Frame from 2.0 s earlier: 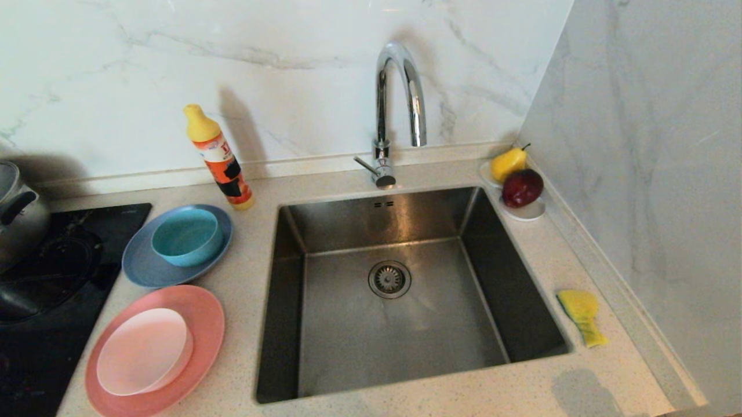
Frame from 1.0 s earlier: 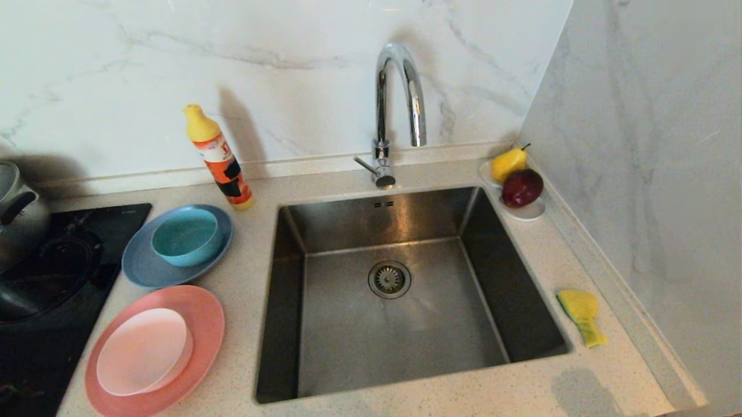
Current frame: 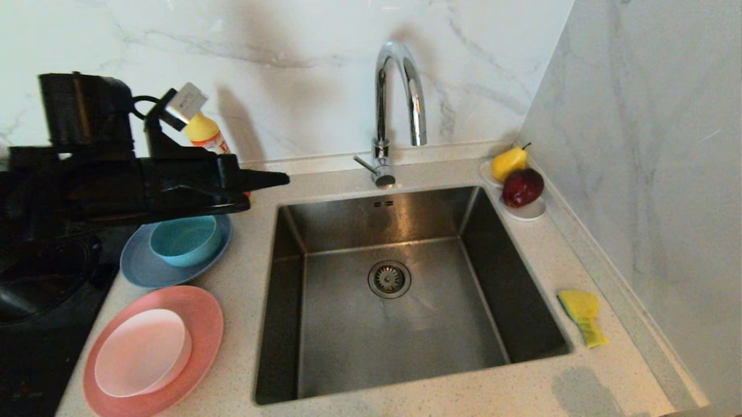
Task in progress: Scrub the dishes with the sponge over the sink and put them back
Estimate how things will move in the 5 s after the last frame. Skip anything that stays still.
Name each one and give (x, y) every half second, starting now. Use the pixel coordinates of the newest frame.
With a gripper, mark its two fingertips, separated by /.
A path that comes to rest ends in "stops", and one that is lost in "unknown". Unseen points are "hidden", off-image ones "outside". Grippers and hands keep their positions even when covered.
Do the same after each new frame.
robot's left gripper: (283, 178)/(284, 177) (329, 172)/(330, 172) (342, 161)/(343, 160) (349, 141)/(349, 141) (354, 148)/(354, 147) (355, 152)/(355, 152) (360, 161)/(360, 161) (352, 151)/(353, 150) (313, 93)/(313, 93) (142, 26)/(143, 25) outside

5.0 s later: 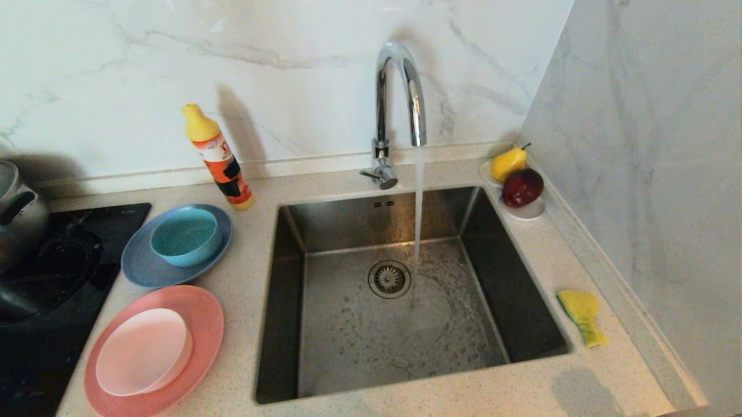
robot's right gripper: outside outside outside outside outside outside outside outside outside (651, 329)/(652, 328) (616, 348)/(617, 348)

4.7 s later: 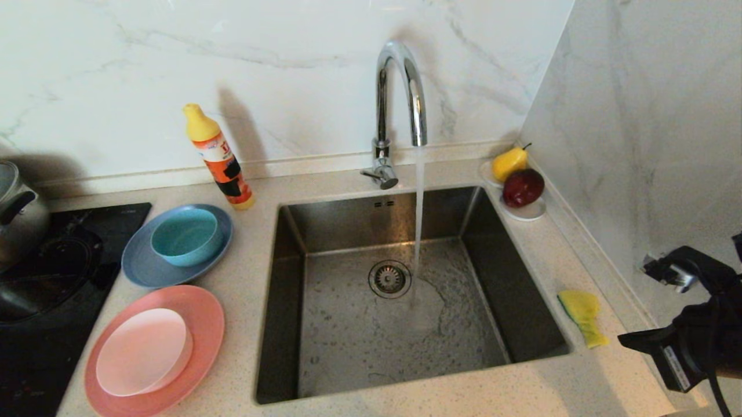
yellow-green sponge: (582, 316) (582, 316) (582, 316) (582, 316) (582, 316) (582, 316) (583, 316) (587, 314) (586, 328) (586, 339) (588, 339)
robot's right gripper: (624, 338)/(625, 337) (610, 346)/(614, 344) (587, 351)/(621, 340) (573, 340)/(617, 329) (569, 336)/(617, 325) (567, 327)/(616, 317) (576, 324)/(604, 320) (590, 323)/(591, 323) (591, 333)/(592, 333) (585, 345)/(586, 345) (593, 342)/(594, 342)

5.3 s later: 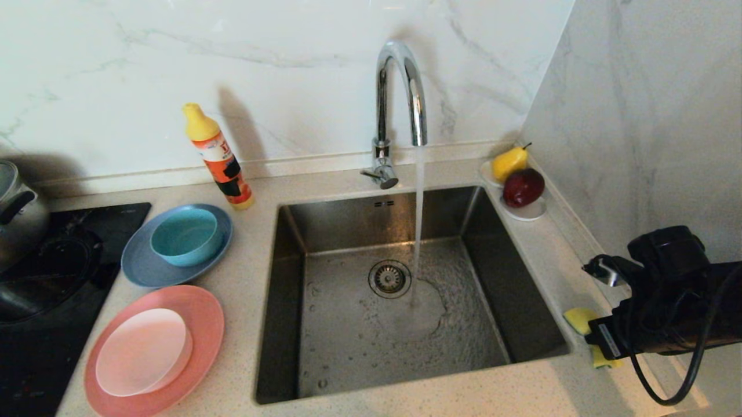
yellow-green sponge: (592, 337) (575, 335) (574, 320) (582, 313) (582, 316) (581, 321) (581, 326) (579, 328) (576, 330) stops
robot's left gripper: outside outside outside outside outside outside outside (23, 247)/(24, 247) (78, 278)/(78, 278) (81, 282)/(114, 263) (94, 301)/(141, 273)
robot's right gripper: (594, 342)/(595, 341) (575, 340)/(576, 339) (574, 323)/(575, 323) (578, 310)/(579, 309) (580, 316)/(581, 315) (577, 324)/(578, 324) (578, 327)/(580, 327) (574, 328)/(575, 328) (571, 329)/(573, 329) (571, 332)/(572, 332) (571, 336)/(572, 335)

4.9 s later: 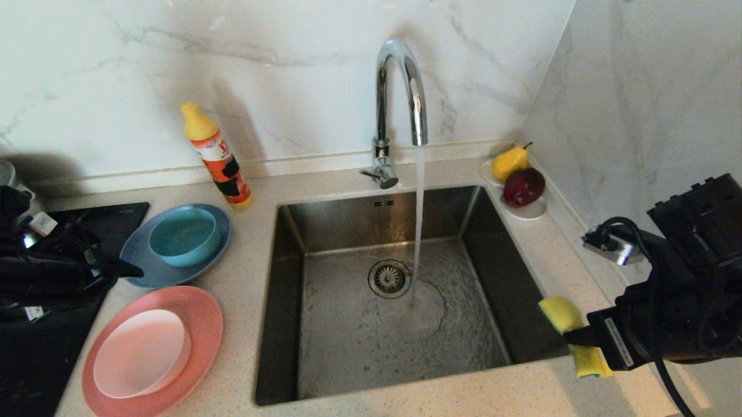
teal bowl: (187, 237) (187, 237) (187, 237) (187, 237) (187, 237) (181, 239) (169, 243) (167, 247) (164, 249) (153, 253) (139, 237)
blue plate: (176, 246) (176, 246) (176, 246) (176, 246) (176, 246) (171, 247) (158, 252) (155, 255) stops
robot's left gripper: (92, 301)/(138, 273) (97, 300)/(147, 267) (94, 266)/(145, 234) (132, 257)/(179, 231) (137, 264)/(184, 239) (123, 268)/(174, 246) (108, 272)/(161, 250) (106, 273)/(161, 253) (118, 269)/(147, 259) (131, 263)/(133, 263) (118, 246)/(120, 246)

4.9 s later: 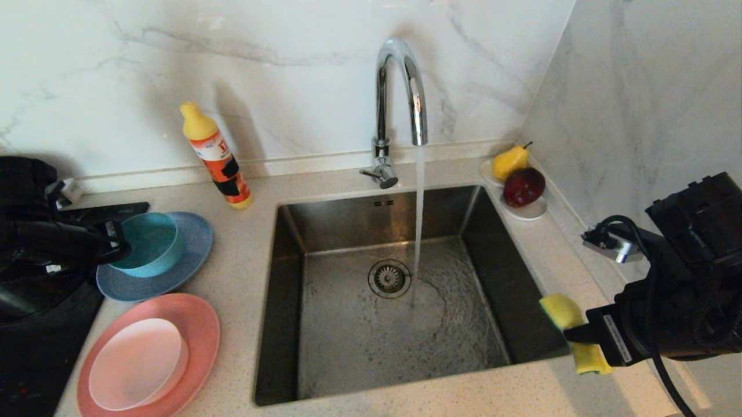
yellow-green sponge: (576, 334) (579, 334) (581, 333) (584, 330) (591, 327) (596, 327) (599, 324) (597, 321) (595, 326) (593, 329) (590, 330)
teal bowl: (145, 244) (107, 189) (105, 135) (224, 164) (345, 211) (390, 237) (407, 239) (411, 243) (387, 236) (363, 216) (339, 187)
robot's left gripper: (122, 251)/(123, 251) (68, 194)/(70, 193) (63, 132)/(65, 131) (214, 164)/(216, 164) (320, 210)/(322, 210) (364, 238)/(365, 238) (379, 238)/(381, 238) (383, 242)/(384, 242) (368, 242)/(370, 242) (315, 218)/(316, 218) (297, 180)/(299, 180)
robot's right gripper: (571, 334)/(573, 333) (573, 335)/(575, 334) (577, 333)/(578, 332) (577, 331)/(579, 331) (587, 328)/(589, 328) (593, 327)/(594, 327) (594, 325)/(596, 324) (593, 321)/(594, 320) (593, 325)/(594, 325) (590, 332)/(592, 332) (586, 333)/(588, 332)

